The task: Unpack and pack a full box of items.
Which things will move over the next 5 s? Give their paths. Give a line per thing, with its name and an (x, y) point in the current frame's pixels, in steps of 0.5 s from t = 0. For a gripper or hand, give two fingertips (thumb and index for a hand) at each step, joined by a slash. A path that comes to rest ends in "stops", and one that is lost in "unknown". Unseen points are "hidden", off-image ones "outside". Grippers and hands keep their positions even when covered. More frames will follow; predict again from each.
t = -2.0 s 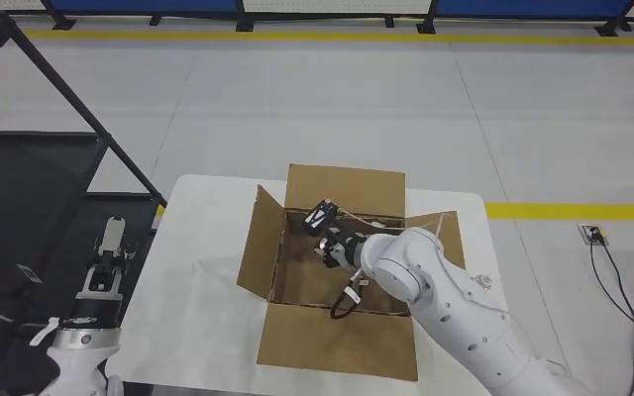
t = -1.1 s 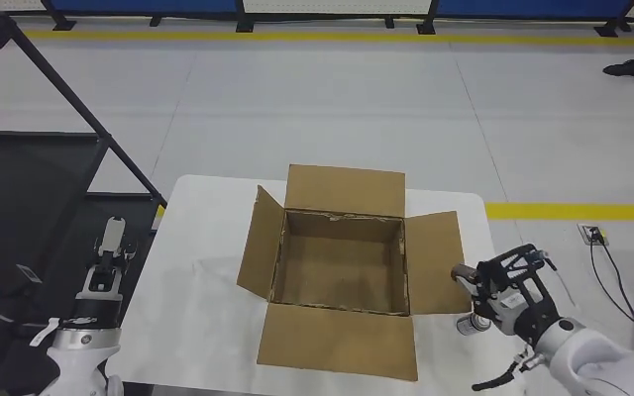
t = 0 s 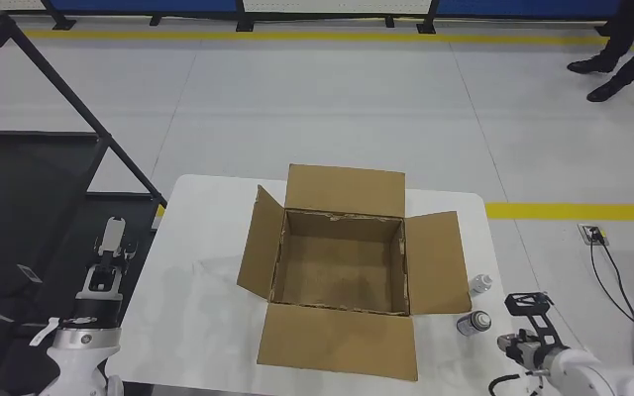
cardboard box: (343, 269) (343, 269) (343, 269) (343, 269) (343, 269) (341, 269) (336, 271) (329, 273) stops
small dark can: (508, 343) (498, 340) stops
smartphone: hidden hidden hidden hidden (589, 7) hidden hidden hidden (468, 6) hidden hidden
robot's right gripper: (502, 340)/(514, 340) (492, 337)/(504, 336) (482, 337)/(506, 336) (504, 311)/(544, 315) (474, 274)/(492, 273) (457, 264)/(464, 265) (449, 265)/(449, 265) (441, 259)/(447, 259) (493, 306)/(535, 282) (496, 349)/(542, 319) (487, 366)/(524, 331)

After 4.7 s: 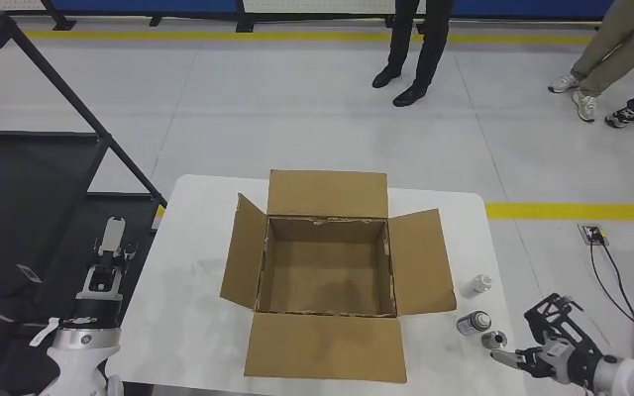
small dark can: (493, 341) (493, 341) (496, 337) (503, 329) (455, 306) (394, 280) (354, 267) (329, 263) (310, 261) (312, 265) hidden
robot's right gripper: (491, 358)/(534, 323) (482, 362)/(518, 330) (480, 356)/(513, 330) (491, 338)/(497, 333) (519, 295)/(530, 289) (409, 283)/(418, 273) (332, 271)/(340, 261) (328, 268)/(337, 259) (301, 266)/(309, 259) (305, 270)/(313, 264) (286, 282)/(324, 252)

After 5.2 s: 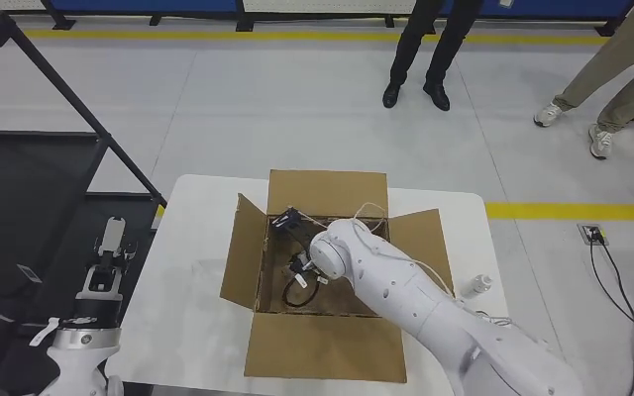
blue spray can: (474, 323) (474, 323) (474, 323) (474, 323) (474, 323) (476, 318) (477, 281) (424, 239) (342, 250) (337, 261) (336, 263)
robot's right gripper: (281, 274)/(321, 242) (287, 262)/(337, 229) (417, 270)/(486, 265) (456, 326)/(514, 326) (450, 325)/(505, 330) (459, 320)/(488, 325) (495, 285)/(513, 289) (397, 243)/(414, 235) (334, 256)/(346, 246) (328, 266)/(344, 254) (323, 267)/(345, 251)

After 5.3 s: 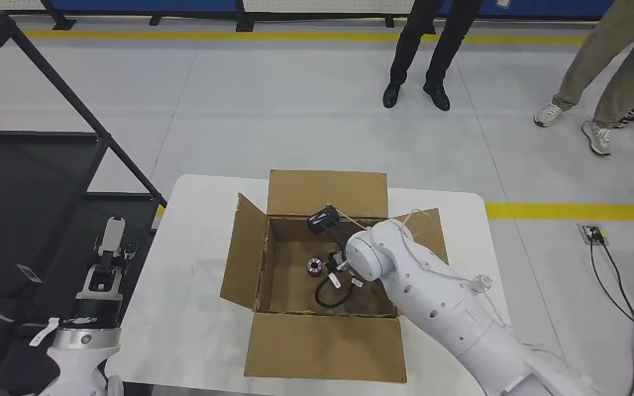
white plastic bottle: (477, 286) hidden hidden (477, 286) (479, 284) (492, 259) (447, 237) (341, 261) (343, 273) (347, 276) (349, 277)
robot's right gripper: (319, 269)/(352, 247) (347, 251)/(405, 227) (474, 278)/(546, 293) (453, 284)/(512, 301) (453, 274)/(495, 288) (501, 262)/(513, 266) (419, 215)/(432, 212) (334, 266)/(341, 257) (338, 277)/(345, 270) (331, 286)/(359, 261) (329, 277)/(373, 242)

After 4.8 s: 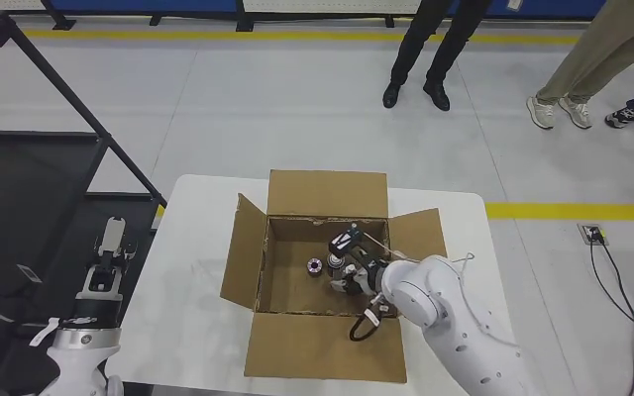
smartphone: (514, 2) (514, 2) (514, 2) (514, 2) (519, 2) (523, 3) (523, 4) (518, 6) (511, 7) (524, 13) (534, 19)
robot's left gripper: (118, 237)/(116, 220) (161, 249)/(186, 237) (220, 264)/(255, 264) (241, 274)/(277, 277) (267, 279)/(305, 283) (278, 281)/(318, 285) (278, 283)/(318, 284) (276, 276)/(316, 276) (223, 266)/(248, 259) (214, 324)/(232, 321) (253, 346)/(268, 342)
robot's right gripper: (329, 288)/(365, 256) (369, 259)/(410, 233) (409, 240)/(440, 230) (421, 253)/(433, 249) (400, 251)/(390, 246) (355, 262)/(362, 247) (340, 268)/(358, 249) (342, 263)/(359, 244) (353, 241)/(367, 227) (380, 194)/(390, 197) (378, 175)/(392, 184)

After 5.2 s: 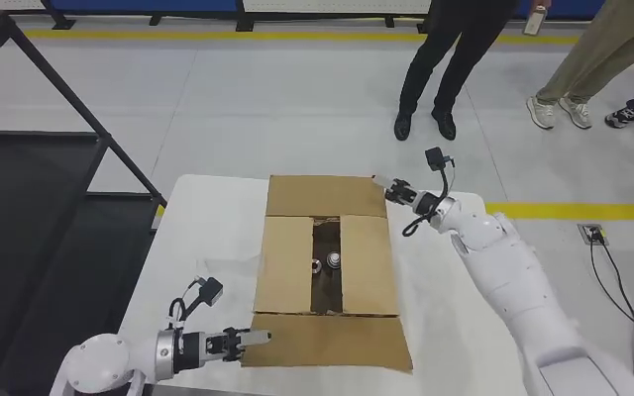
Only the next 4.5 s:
smartphone: (535, 21) (534, 25) (538, 27) (537, 31) (509, 28) (474, 23) (440, 18) (452, 27) (438, 40) (430, 34)
human hand: (531, 11)/(545, 12) (531, 16)/(544, 17) (536, 18)/(548, 19) (535, 23)/(547, 25) (508, 20)/(518, 23) (473, 14)/(483, 19) (439, 9)/(447, 15) (449, 18)/(457, 23) (437, 30)/(444, 36) (429, 23)/(436, 29)
robot's left gripper: (257, 344)/(268, 335) (258, 325)/(264, 311) (249, 289)/(259, 268) (253, 275)/(270, 260) (259, 268)/(282, 257) (266, 264)/(293, 253) (258, 251)/(283, 236) (188, 232)/(193, 207) (200, 255)/(202, 224) (230, 280)/(232, 246)
robot's right gripper: (373, 176)/(389, 187) (375, 176)/(384, 191) (388, 170)/(385, 178) (373, 192)/(379, 209) (354, 205)/(365, 233) (349, 212)/(361, 241) (344, 232)/(357, 256) (345, 236)/(356, 254) (341, 241)/(355, 259) (344, 246)/(358, 262)

